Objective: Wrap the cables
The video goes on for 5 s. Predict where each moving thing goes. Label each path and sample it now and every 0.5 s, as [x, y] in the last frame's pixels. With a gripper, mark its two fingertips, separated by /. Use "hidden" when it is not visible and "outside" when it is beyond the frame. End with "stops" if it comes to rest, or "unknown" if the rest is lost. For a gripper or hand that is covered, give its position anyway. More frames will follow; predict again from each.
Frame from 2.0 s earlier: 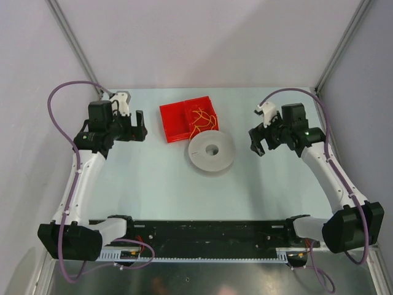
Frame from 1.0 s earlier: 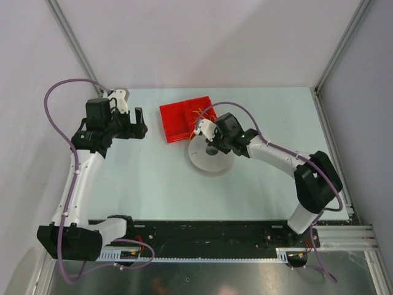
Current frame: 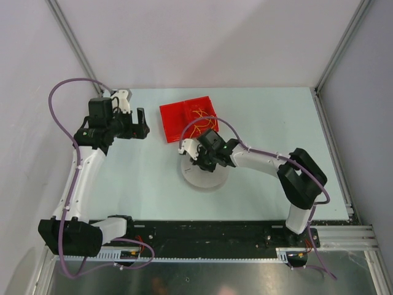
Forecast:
yellow cable: [203, 123] [203, 123] [203, 123] [203, 123] [203, 124] [201, 126] [200, 127] [202, 123] [219, 94] [245, 96] [245, 93]
robot's left gripper: [127, 128]/[148, 129] [139, 111]/[157, 121] [200, 104]/[208, 119] [209, 107]/[212, 120] [204, 111]/[205, 125] [203, 109]/[201, 123] [204, 116]/[204, 118] [201, 106]/[201, 106] [209, 56]/[209, 56] [231, 56]/[231, 56] [234, 69]/[234, 69]
robot's right gripper: [202, 168]/[202, 167] [220, 112]/[223, 109] [241, 109]/[245, 108] [244, 113]/[248, 112] [243, 115]/[247, 114] [243, 116]/[247, 115] [244, 116]/[247, 115] [250, 113]/[254, 112] [255, 101]/[272, 94] [252, 106]/[268, 95] [233, 124]/[244, 108]

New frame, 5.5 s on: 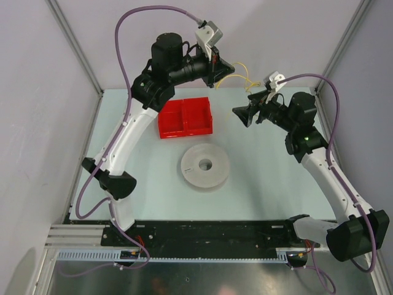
yellow cable: [245, 91] [242, 103] [239, 108] [242, 104] [242, 102] [242, 105] [258, 97] [250, 104] [239, 115] [239, 123] [238, 126]
robot's left gripper: [235, 69]/[235, 69] [234, 69]/[234, 69] [235, 71]/[235, 71] [233, 70]/[233, 70] [234, 74]/[234, 74] [234, 79]/[234, 79] [212, 95]/[212, 95] [218, 82]/[218, 82] [230, 99]/[230, 99] [231, 104]/[231, 104] [230, 105]/[230, 105]
robot's right gripper: [233, 109]/[247, 97] [245, 108]/[259, 98] [238, 113]/[250, 100] [244, 123]/[255, 112] [241, 117]/[253, 108] [235, 114]/[235, 114] [270, 102]/[270, 102] [268, 120]/[278, 116] [250, 128]/[263, 112] [233, 137]/[241, 126] [241, 139]/[252, 125]

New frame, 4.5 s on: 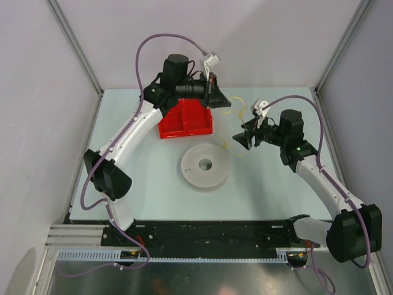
yellow cable: [239, 123] [238, 126] [237, 130] [248, 142] [240, 140] [238, 138] [236, 138] [248, 140] [281, 145] [294, 151] [292, 154]
robot's left gripper: [231, 104]/[231, 104] [230, 105]/[230, 105] [224, 114]/[224, 114] [218, 128]/[218, 128] [231, 114]/[231, 114] [235, 116]/[235, 116] [235, 117]/[235, 117] [233, 116]/[238, 120] [227, 142]/[235, 155] [241, 160]/[251, 173] [262, 172]/[274, 183]
robot's right gripper: [233, 137]/[241, 126] [240, 139]/[251, 125] [241, 133]/[241, 133] [256, 124]/[256, 124] [247, 136]/[258, 124] [246, 129]/[262, 109] [249, 118]/[259, 106] [268, 106]/[268, 106] [347, 98]/[347, 98] [356, 104]/[356, 104] [333, 114]/[333, 114]

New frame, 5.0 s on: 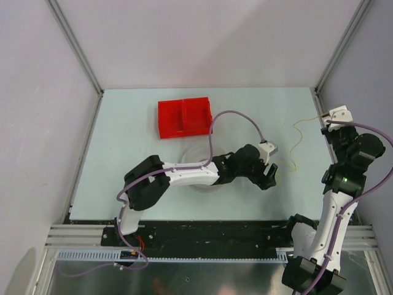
yellow cable: [292, 154] [290, 149] [289, 148] [286, 148] [293, 139] [281, 128] [284, 134] [302, 118] [310, 124] [291, 118] [312, 127]
robot's left gripper: [263, 172]/[275, 183] [267, 178]/[280, 183] [278, 174]/[284, 175] [268, 166]/[268, 166] [256, 164]/[256, 164] [186, 198]/[186, 198] [165, 214]/[165, 214] [168, 207]/[158, 223] [208, 130]/[217, 161] [254, 134]/[257, 159] [271, 170]/[265, 193]
robot's right gripper: [333, 114]/[333, 114] [327, 117]/[327, 117] [325, 121]/[325, 121] [330, 114]/[330, 114] [359, 86]/[359, 86] outside outside outside [356, 36]/[356, 36] outside outside

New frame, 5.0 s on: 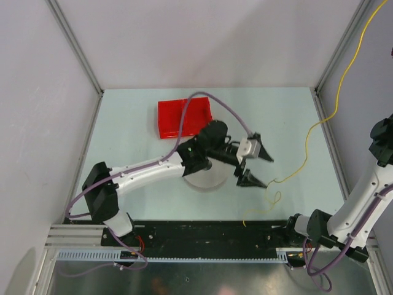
yellow cable: [312, 127] [310, 122] [311, 122] [315, 119] [308, 115] [317, 124] [301, 132] [286, 135] [272, 160] [269, 162] [269, 162]
robot's left gripper: [273, 164]/[267, 187] [273, 178]/[271, 201] [269, 160]/[278, 175] [273, 171]/[279, 189] [283, 160]/[288, 169] [250, 203]/[250, 203] [275, 182]/[275, 182] [250, 159]/[246, 179] [227, 111]/[231, 133] [245, 127]/[248, 139] [246, 138]/[246, 138]
robot's right gripper: outside outside outside outside outside outside [372, 5]/[372, 5] [320, 52]/[320, 52] [256, 124]/[256, 124] [245, 135]/[245, 135] [246, 135]/[246, 135]

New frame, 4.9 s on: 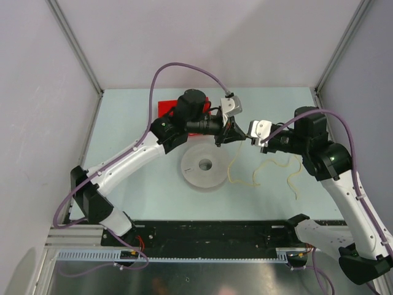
yellow cable: [269, 162] [268, 162] [267, 162] [263, 162] [249, 160] [248, 160] [245, 161] [225, 146] [211, 126] [211, 135] [212, 143]
robot's left gripper: [246, 138]/[246, 138] [241, 138]/[241, 138] [239, 129]/[244, 147] [242, 133]/[242, 133] [218, 114]/[218, 114] [217, 115]/[217, 115] [215, 115]/[215, 115] [183, 93]/[183, 93] [96, 84]/[96, 84] [98, 116]/[98, 116] [101, 128]/[101, 128]
robot's right gripper: [246, 135]/[246, 135] [247, 133]/[247, 133] [245, 132]/[245, 132] [244, 139]/[249, 121] [294, 146]/[307, 142] [281, 182]/[292, 175] [288, 193]/[294, 184] [310, 176]/[310, 176] [352, 157]/[352, 157] [352, 156]/[352, 156] [352, 160]/[352, 160]

